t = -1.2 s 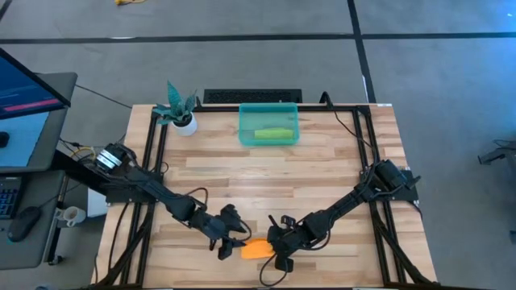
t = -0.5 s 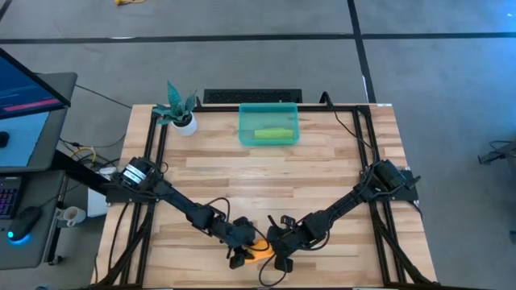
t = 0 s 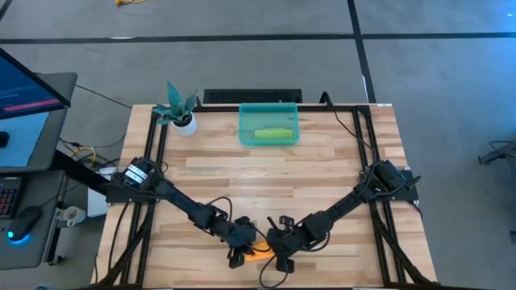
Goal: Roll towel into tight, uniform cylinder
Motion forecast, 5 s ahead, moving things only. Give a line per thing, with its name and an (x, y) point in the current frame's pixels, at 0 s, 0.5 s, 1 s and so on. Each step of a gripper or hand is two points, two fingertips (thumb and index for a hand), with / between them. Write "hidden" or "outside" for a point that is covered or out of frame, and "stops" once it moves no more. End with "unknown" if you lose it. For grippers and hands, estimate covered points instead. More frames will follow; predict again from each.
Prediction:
rolled orange towel: (259, 251) (260, 248) (260, 223) (260, 197) (260, 171) (262, 149) (266, 126) (268, 117) (269, 118) (271, 118) (274, 118)
bystander's hand: outside outside outside outside outside (19, 207)/(38, 209) (24, 210)/(38, 210) (25, 213)/(37, 213) stops
operator's left hand: outside outside outside outside outside outside outside (219, 284)/(214, 272) (219, 284)/(214, 271) (216, 281)/(211, 269) (210, 279)/(206, 265)
operator's right hand: outside outside outside outside outside outside outside (316, 285)/(314, 272) (316, 285)/(314, 272) (311, 276)/(315, 268) (310, 275)/(316, 267)
robot's left gripper: (253, 252)/(253, 253) (255, 248)/(254, 249) (255, 227)/(255, 228) (254, 200)/(254, 200) (254, 172)/(254, 173) (256, 153)/(256, 154) (257, 123)/(257, 123) (259, 116)/(259, 117) (259, 116)/(259, 119) (256, 108)/(256, 114) (252, 105)/(253, 109)
robot's right gripper: (276, 248)/(276, 246) (273, 247)/(273, 245) (272, 227)/(272, 226) (268, 199)/(268, 197) (269, 171)/(269, 169) (271, 148)/(271, 147) (271, 125)/(271, 123) (275, 118)/(275, 116) (278, 120)/(278, 118) (282, 120)/(282, 117) (282, 123)/(284, 113)

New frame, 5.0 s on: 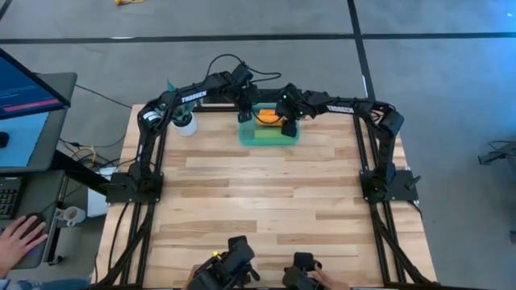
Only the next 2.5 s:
robot's left gripper: (252, 105)/(253, 109) (253, 112)/(253, 115) (252, 146)/(252, 146) (238, 173)/(238, 173) (218, 189)/(218, 189) (204, 192)/(204, 193)
robot's right gripper: (282, 123)/(284, 113) (289, 123)/(291, 113) (299, 154)/(299, 143) (305, 176)/(303, 163) (313, 182)/(309, 168) (335, 181)/(329, 167)

